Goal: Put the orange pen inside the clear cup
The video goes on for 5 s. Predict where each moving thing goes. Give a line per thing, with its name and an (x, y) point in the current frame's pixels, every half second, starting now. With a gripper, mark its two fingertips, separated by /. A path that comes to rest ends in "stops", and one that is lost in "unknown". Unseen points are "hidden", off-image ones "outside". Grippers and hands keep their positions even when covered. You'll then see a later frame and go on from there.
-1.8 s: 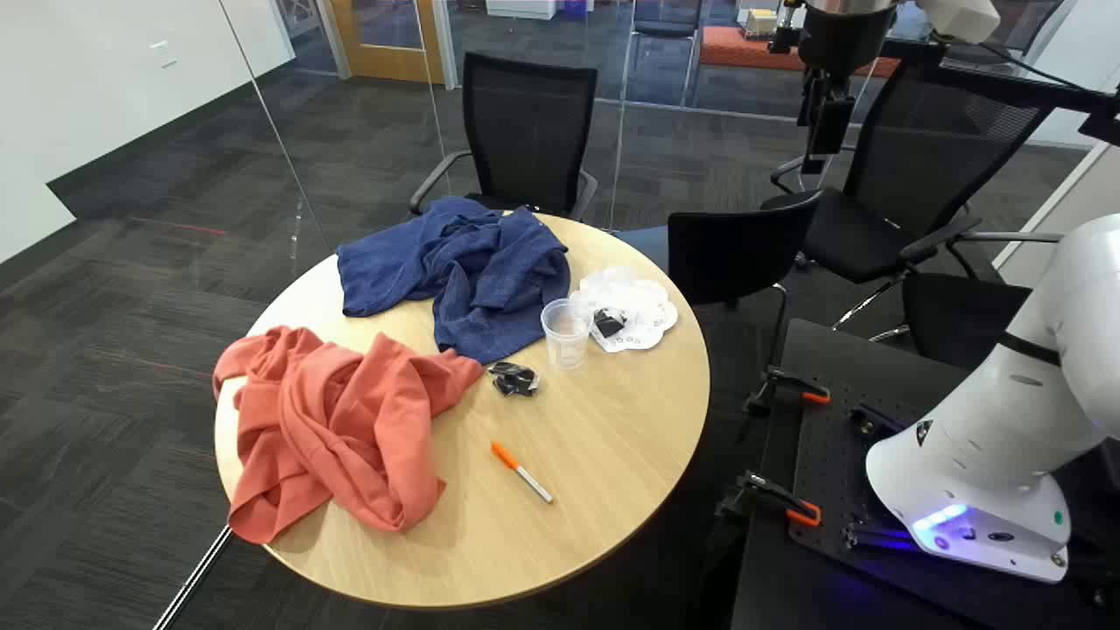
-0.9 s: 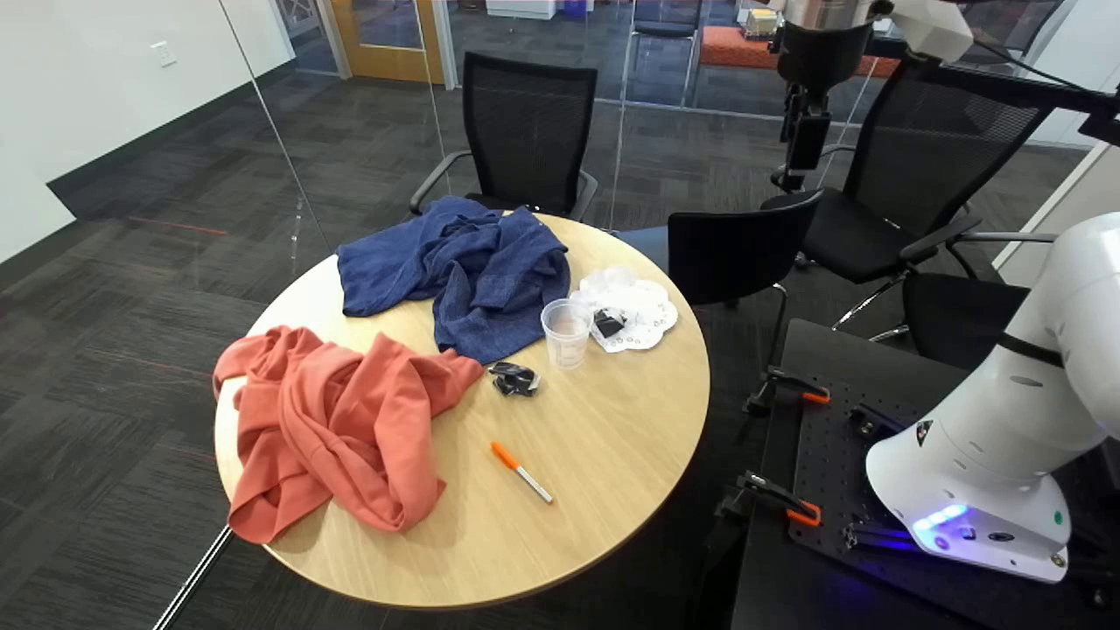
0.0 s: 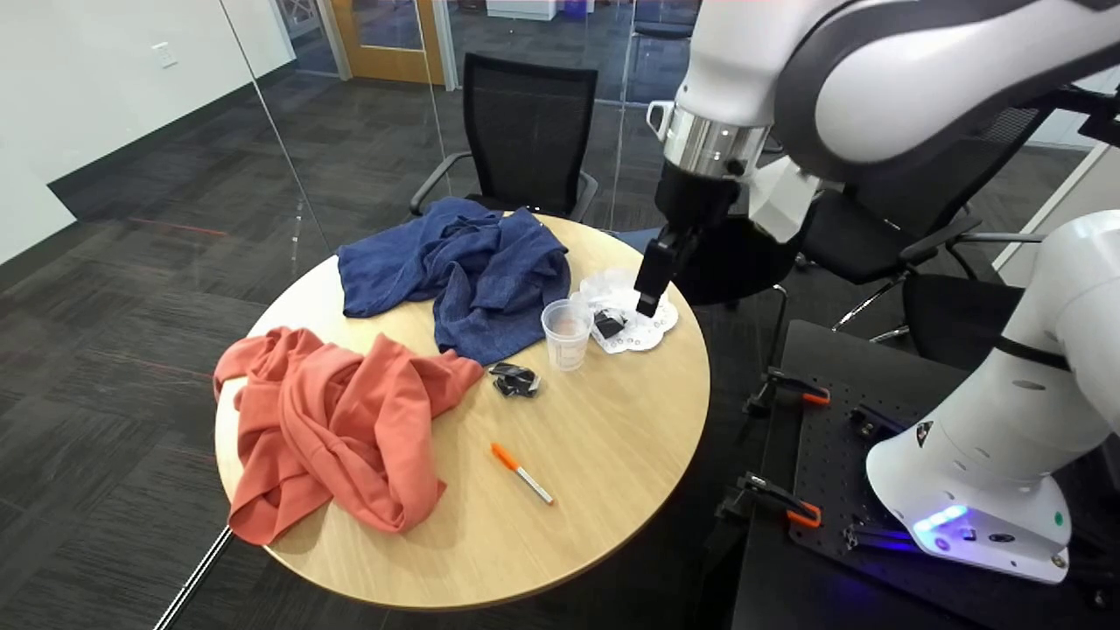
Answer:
gripper: (671, 271)/(646, 307) (657, 306)/(632, 348) (649, 310)/(623, 351) (610, 353)/(576, 393) (585, 397)/(545, 436) (555, 412)/(511, 448) (537, 423)/(491, 458) (532, 432)/(488, 466) stops

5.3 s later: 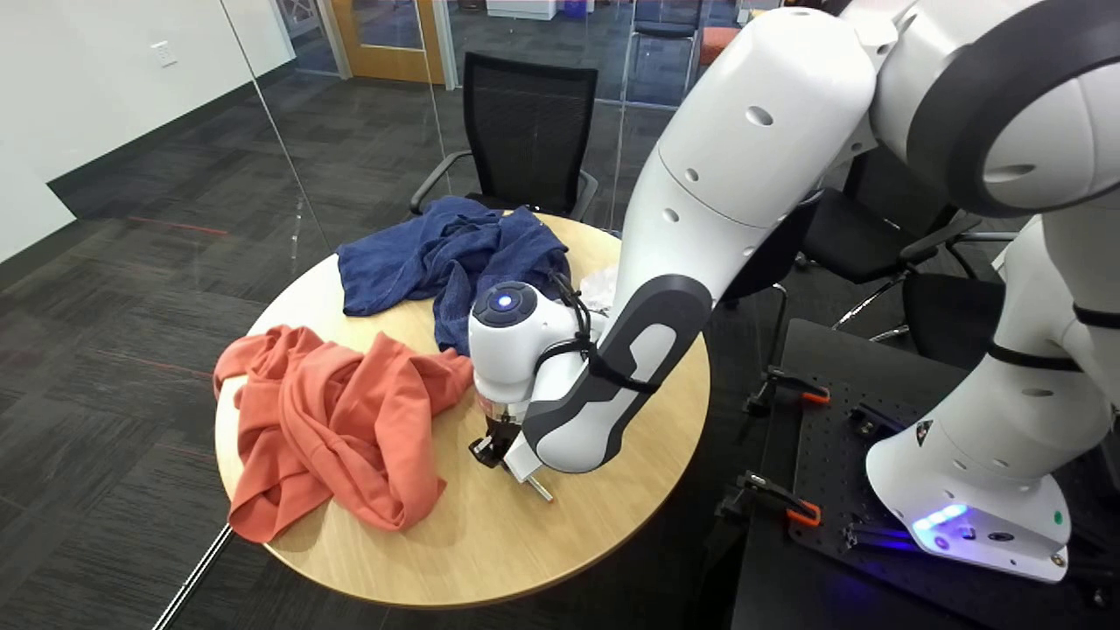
orange pen: (521, 472) (518, 467) (505, 436) (500, 380) (507, 332) (515, 284) (533, 268) (547, 269) (554, 272) (558, 269) (562, 262)
gripper: (524, 445)/(503, 462) (517, 452)/(510, 457) (494, 428)/(487, 432) (495, 353)/(486, 357) (502, 292)/(493, 295) (508, 258)/(499, 260) (526, 247)/(517, 248) (549, 253)/(540, 254) (550, 252)/(541, 253) (556, 244)/(547, 245) (557, 247)/(549, 248)

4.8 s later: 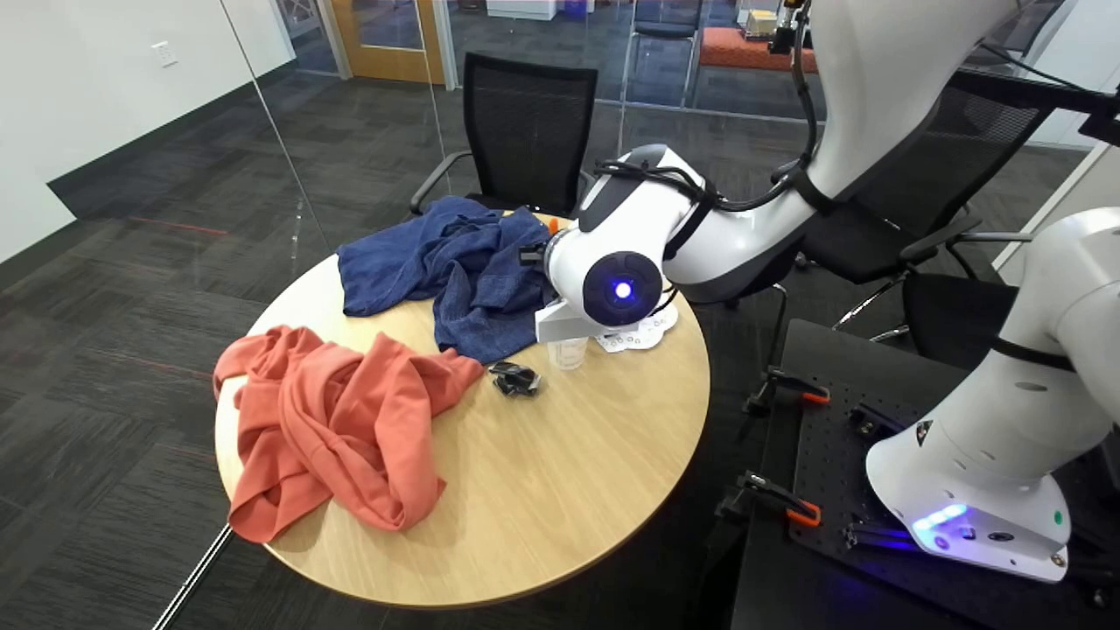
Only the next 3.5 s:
orange pen: (560, 266) (565, 256) (567, 257) (562, 275) (559, 294) (557, 306) hidden hidden
gripper: (557, 247)/(548, 248) (566, 235)/(558, 236) (572, 237)/(563, 239) (567, 254)/(559, 255) (563, 275)/(555, 277) (561, 295)/(553, 297) (566, 302)/(548, 307) (585, 293)/(539, 299)

